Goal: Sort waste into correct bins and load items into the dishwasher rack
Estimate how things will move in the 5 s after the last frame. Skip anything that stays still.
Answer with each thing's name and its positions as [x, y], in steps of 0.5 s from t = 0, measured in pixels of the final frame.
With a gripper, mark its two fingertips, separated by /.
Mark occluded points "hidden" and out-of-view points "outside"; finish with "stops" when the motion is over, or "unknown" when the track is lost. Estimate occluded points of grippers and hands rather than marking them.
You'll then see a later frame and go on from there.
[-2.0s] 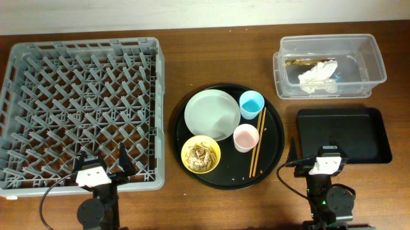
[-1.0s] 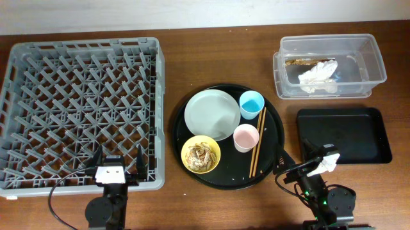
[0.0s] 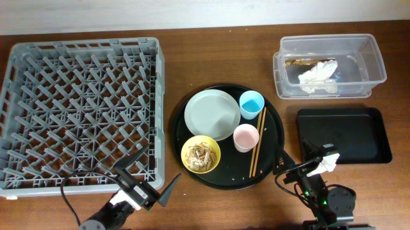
pink cup: [245, 138] [245, 138] [245, 138] hidden hidden hidden hidden [133, 49] [125, 63] [118, 72] [103, 75]
robot's left gripper: [147, 144]/[177, 171] [150, 121]/[177, 147] [185, 114]/[212, 137] [244, 136]/[252, 147] [250, 140]/[257, 151] [249, 145]/[253, 151] [254, 141]/[254, 141] [156, 49]/[156, 49] [115, 54]/[115, 54] [106, 65]/[106, 65] [95, 67]/[95, 67]

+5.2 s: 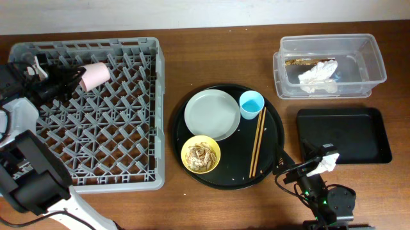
pink cup: [94, 76] [86, 76] [71, 73] [73, 70] [80, 68] [59, 72] [61, 83] [71, 91] hidden [71, 91] [75, 90]
robot's left gripper: [85, 69]/[85, 69] [83, 73]/[83, 73] [68, 78]/[68, 78] [74, 64]/[74, 64] [87, 68]/[87, 68] [72, 85]/[75, 77] [42, 72]/[42, 72] [63, 64]/[66, 61] [129, 54]/[129, 54] [144, 63]/[144, 63] [150, 65]/[150, 65]

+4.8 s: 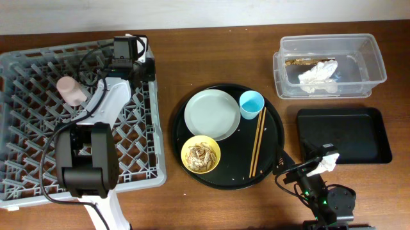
pink cup: [71, 91] [81, 89] [86, 88] [86, 88] [86, 88] [86, 88] [86, 88] [86, 88] [86, 88] [87, 89] [89, 91]
blue cup: [251, 105] [251, 105] [251, 105] [251, 105] [251, 105] hidden hidden hidden [71, 78] [75, 94] [78, 110]
grey dishwasher rack: [78, 120] [84, 118] [88, 119] [88, 119] [88, 119] [88, 119] [88, 119] [88, 119] [88, 119] [89, 120] [89, 122]
robot's left gripper: [146, 63]/[146, 63] [156, 65]/[156, 65] [130, 52]/[145, 51] [218, 85]/[243, 99] [251, 91]/[266, 109] [257, 111]/[263, 118] [262, 111]/[262, 111] [204, 36]/[204, 36] [68, 62]/[68, 62] [78, 96]/[78, 96] [75, 102]/[74, 99]

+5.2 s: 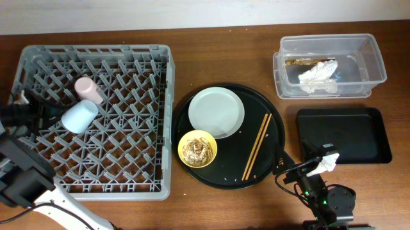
blue cup: [79, 116] [80, 120] [80, 124] stops
pale grey plate: [217, 112] [217, 112] [217, 112] [217, 112] [217, 112] [217, 112] [217, 112] [194, 99] [153, 76] [122, 62] [126, 81]
robot's left gripper: [67, 113]/[68, 107] [81, 95]/[81, 95] [72, 113]/[72, 113] [43, 125]/[43, 125] [152, 74]/[152, 74] [221, 104]/[238, 112] [236, 127]/[245, 134] [254, 106]/[254, 106] [147, 28]/[147, 28] [111, 37]/[111, 37] [95, 56]/[100, 43]

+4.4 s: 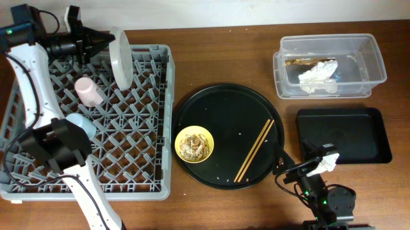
pale grey plate: [121, 58] [125, 77] [127, 87] [127, 86] [127, 86] [127, 86] [127, 86] [127, 86] [127, 86] hidden hidden
wooden chopstick: [252, 151] [252, 151] [252, 151] [252, 151] [252, 151] [252, 151] [248, 149] [246, 139] [214, 112] [158, 93] [158, 105]
robot's left gripper: [115, 35]/[115, 35] [103, 53]/[107, 41] [62, 34]/[66, 22] [184, 64]/[205, 66] [234, 126]/[251, 135] [246, 130]/[258, 139] [245, 136]/[257, 145] [250, 139]/[250, 139] [207, 76]/[207, 76] [164, 74]/[164, 74] [158, 76]/[163, 76]

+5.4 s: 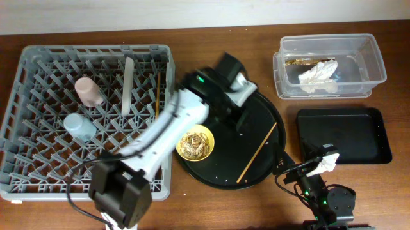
wooden chopstick: [257, 153] [257, 153] [257, 153] [256, 152] [232, 135] [174, 93] [156, 90] [158, 101] stops
robot's left gripper: [235, 117]/[242, 120] [253, 151]/[260, 158] [252, 154]/[258, 160] [250, 155]/[257, 161] [258, 150]/[258, 150] [167, 72]/[167, 72] [157, 85]/[158, 85] [151, 64]/[168, 65] [30, 60]/[68, 40] stops
robot's right gripper: [276, 145]/[302, 140] [277, 145]/[302, 140] [277, 145]/[302, 140] [277, 145]/[302, 140] [277, 145]/[302, 140] [277, 145]/[302, 140] [277, 145]/[302, 140] [277, 145]/[302, 140] [278, 144]/[299, 136] [305, 118]/[321, 119] [198, 127]/[227, 125]

